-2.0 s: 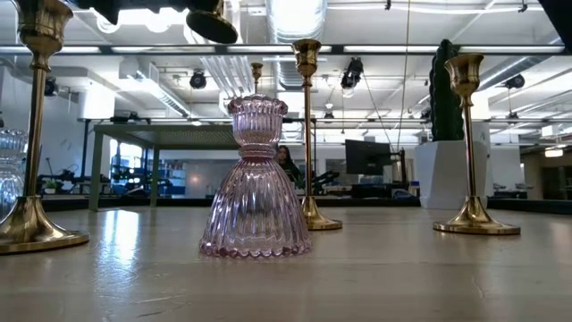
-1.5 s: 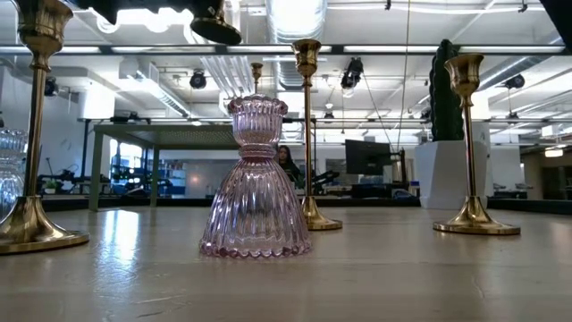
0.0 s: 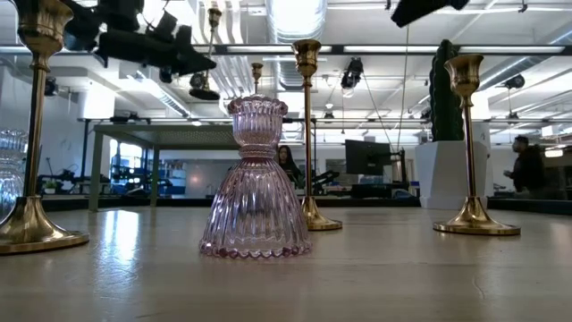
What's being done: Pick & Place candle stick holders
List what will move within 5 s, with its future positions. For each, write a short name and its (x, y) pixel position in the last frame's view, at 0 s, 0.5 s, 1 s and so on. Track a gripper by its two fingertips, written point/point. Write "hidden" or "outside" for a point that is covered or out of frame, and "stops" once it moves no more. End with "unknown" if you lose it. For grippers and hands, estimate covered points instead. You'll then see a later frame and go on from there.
brass candlestick holder: (208, 56) (214, 77) (213, 90) (214, 99) stops
robot's left gripper: (211, 62)/(212, 61) (215, 82)/(216, 82) (213, 102)/(214, 101) (215, 111)/(216, 111) (214, 112)/(215, 112) (213, 114)/(214, 114) (213, 114)/(214, 114) (210, 121)/(214, 119) (201, 115)/(209, 111) (182, 83)/(186, 74) (186, 59)/(171, 42)
robot's right gripper: (394, 23)/(398, 27) (423, 49)/(426, 51) stops

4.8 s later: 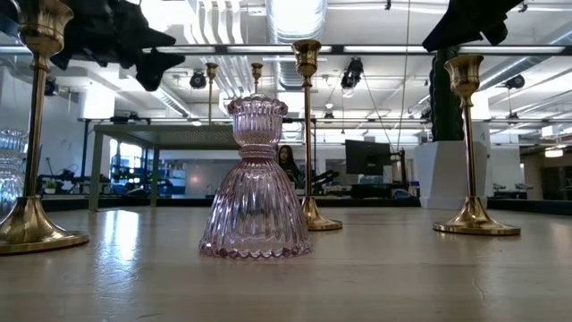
brass candlestick holder: (308, 137) (308, 137) (308, 137) (308, 137) (308, 137) (308, 137) (309, 135) (309, 127) (273, 44) (232, 42) (216, 43)
robot's left gripper: (182, 55)/(173, 39) (204, 67)/(186, 51) (222, 82)/(201, 68) (237, 93)/(215, 81) (236, 59)/(216, 48) (228, 43)/(208, 31) (227, 47)/(207, 35) (227, 50)/(208, 38) (232, 35)/(214, 19) (234, 29)/(216, 11) (233, 39)/(219, 24)
robot's right gripper: (423, 47)/(426, 49) (423, 47)/(425, 49) (423, 46)/(426, 49) (417, 43)/(419, 46) (363, 83)/(363, 86) (330, 92)/(328, 105) (305, 107)/(302, 127) (302, 115)/(302, 115) (275, 24)/(275, 24) (236, 18)/(236, 19) (218, 12)/(218, 12)

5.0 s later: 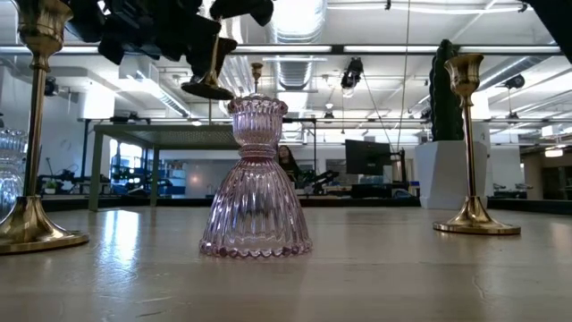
brass candlestick holder: (216, 43) (219, 42) (224, 39) (195, 38) (171, 55) (161, 89) (172, 98) stops
robot's left gripper: (233, 39)/(219, 24) (229, 27)/(227, 25) (232, 29)/(231, 27) (200, 36)/(201, 36) (162, 55)/(163, 55) (164, 89)/(165, 89) (174, 104)/(175, 104) (169, 104)/(170, 104) (173, 107)/(174, 107) (173, 107)/(174, 107) (170, 111)/(175, 110)
robot's right gripper: (218, 12)/(218, 12) (220, 12)/(220, 12) (258, 7)/(259, 14) (344, 39)/(346, 43) (382, 51)/(384, 54) (394, 49)/(396, 53) stops

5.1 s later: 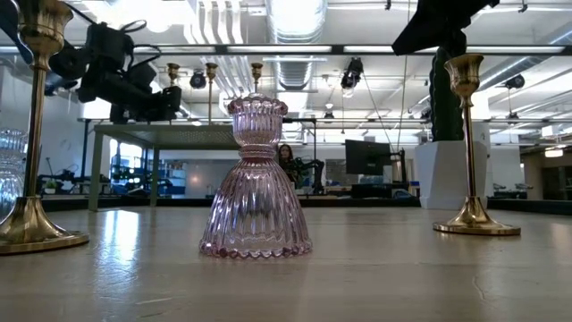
robot's left gripper: (169, 112)/(175, 112) (164, 103)/(175, 100) (155, 90)/(166, 86) (161, 54)/(162, 42) (161, 56)/(150, 38) (148, 29)/(126, 5) (143, 6)/outside (147, 3)/outside outside (162, 2)/outside (165, 6)/outside
robot's right gripper: (393, 50)/(394, 53) (393, 50)/(394, 53) (393, 49)/(394, 52) (394, 46)/(395, 50) (395, 49)/(395, 52) (418, 61)/(418, 64) (460, 64)/(460, 64) (429, 39)/(429, 39) (445, 43)/(445, 43) (466, 36)/(466, 36) (446, 5)/(446, 6)

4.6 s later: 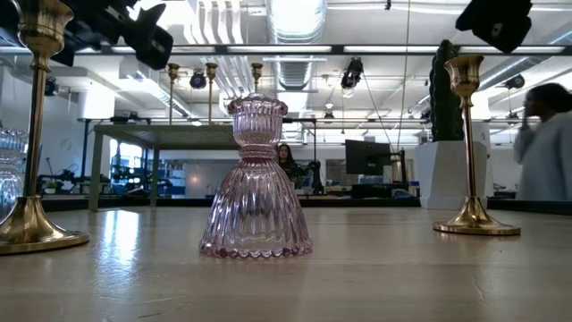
robot's left gripper: (163, 2)/outside (168, 11)/outside (185, 17)/outside (218, 13)/outside (241, 58)/(211, 49) (240, 64)/(209, 70) (243, 44)/(215, 47) outside (273, 49)/(241, 46) (288, 86)/(252, 83) (298, 75)/(262, 68)
robot's right gripper: (461, 28)/(461, 28) outside outside outside (404, 0)/(404, 0) (404, 0)/(404, 0) outside outside stops

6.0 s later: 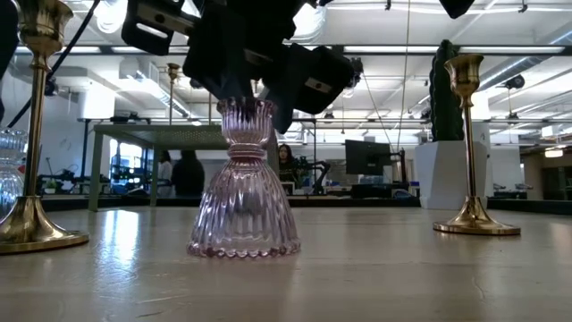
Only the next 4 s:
pink ribbed glass candle holder: (245, 180) (261, 176) (282, 172) (275, 99) (262, 20) (238, 43) (222, 63) (218, 83) (217, 98)
robot's left gripper: (284, 120)/(252, 111) (272, 113)/(263, 111) (281, 109)/(276, 108) (266, 80)/(262, 79) (254, 1)/outside (232, 20)/(232, 18) (216, 48)/(217, 46) (209, 66)/(211, 65) (211, 85)/(212, 84)
robot's right gripper: outside outside outside outside outside (405, 1)/(405, 1) (411, 14)/(411, 14) (415, 20)/(415, 20) (424, 34)/(424, 34)

